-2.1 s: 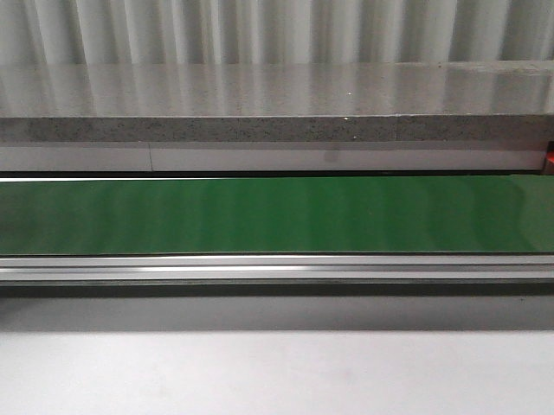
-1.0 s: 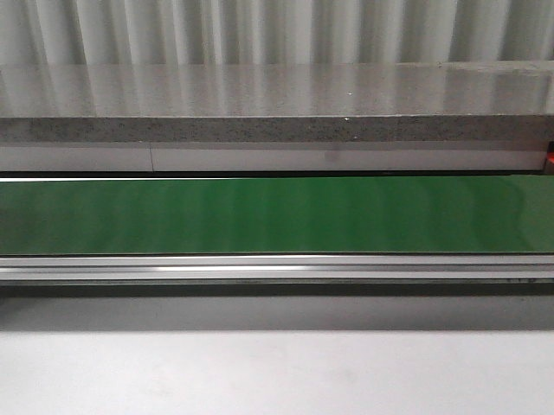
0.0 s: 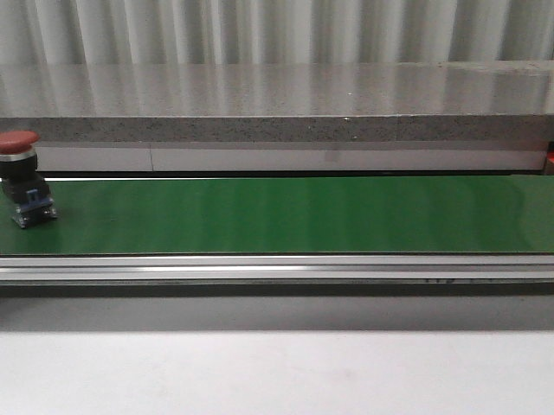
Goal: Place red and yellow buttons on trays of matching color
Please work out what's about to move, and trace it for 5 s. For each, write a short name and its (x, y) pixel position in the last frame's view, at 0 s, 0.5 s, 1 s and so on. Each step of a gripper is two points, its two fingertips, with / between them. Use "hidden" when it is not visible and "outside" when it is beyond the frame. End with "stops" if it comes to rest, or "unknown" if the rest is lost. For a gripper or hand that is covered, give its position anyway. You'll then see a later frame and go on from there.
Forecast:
red mushroom button with blue clip: (24, 178) (57, 178) (94, 178) (126, 177) (158, 177) (192, 177) (224, 177) (257, 176) (291, 176) (324, 176) (359, 176)
yellow mushroom button: hidden hidden hidden hidden hidden hidden hidden (2, 173) (25, 172) (54, 172) (86, 172)

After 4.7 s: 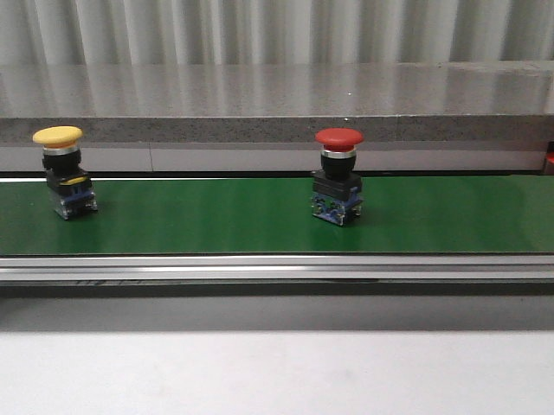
red mushroom button with blue clip: (338, 176) (373, 176) (409, 176) (445, 176) (484, 158) (513, 132) hidden hidden hidden hidden hidden
yellow mushroom button: (66, 172) (99, 171) (133, 171) (167, 171) (200, 171) (233, 170) (265, 170) (299, 169) (332, 169) (364, 169) (399, 168)
robot's right gripper: outside outside outside (458, 125)/(522, 121) (435, 167)/(476, 164) (525, 76)/outside outside outside outside outside outside

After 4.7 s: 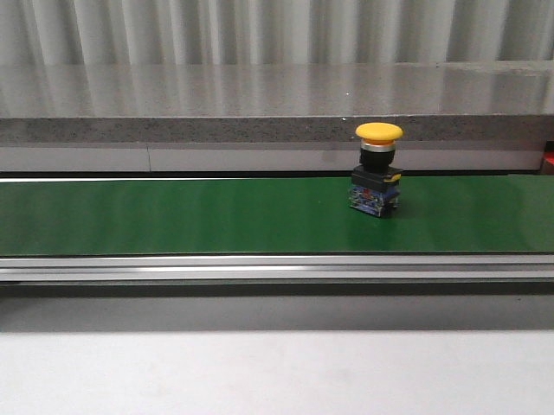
yellow mushroom button: (377, 169) (414, 168) (451, 168) hidden hidden hidden hidden hidden hidden hidden hidden
robot's right gripper: outside outside (506, 120)/outside (459, 159)/(495, 154) (513, 120)/(546, 119) outside outside outside outside outside outside

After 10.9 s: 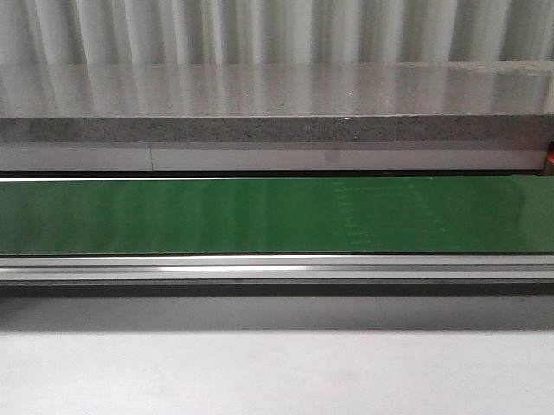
red mushroom button with yellow tab: hidden hidden hidden hidden (3, 183) (21, 181) (56, 180) (94, 180) (132, 180) (164, 179) (198, 179)

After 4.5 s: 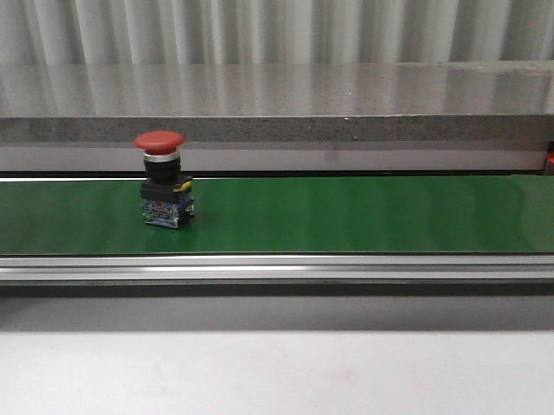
red mushroom button with yellow tab: (164, 179) (198, 179) (234, 179) (269, 178) (304, 178) (340, 178) (375, 177) (411, 177) (446, 176) (479, 174) (506, 173)
yellow mushroom button: hidden hidden hidden hidden (0, 182) (15, 180) (45, 178) (78, 178) (112, 178) (146, 178) (173, 177)
robot's right gripper: outside outside outside outside outside outside outside outside outside (474, 146)/(531, 148) (483, 135)/(513, 138)

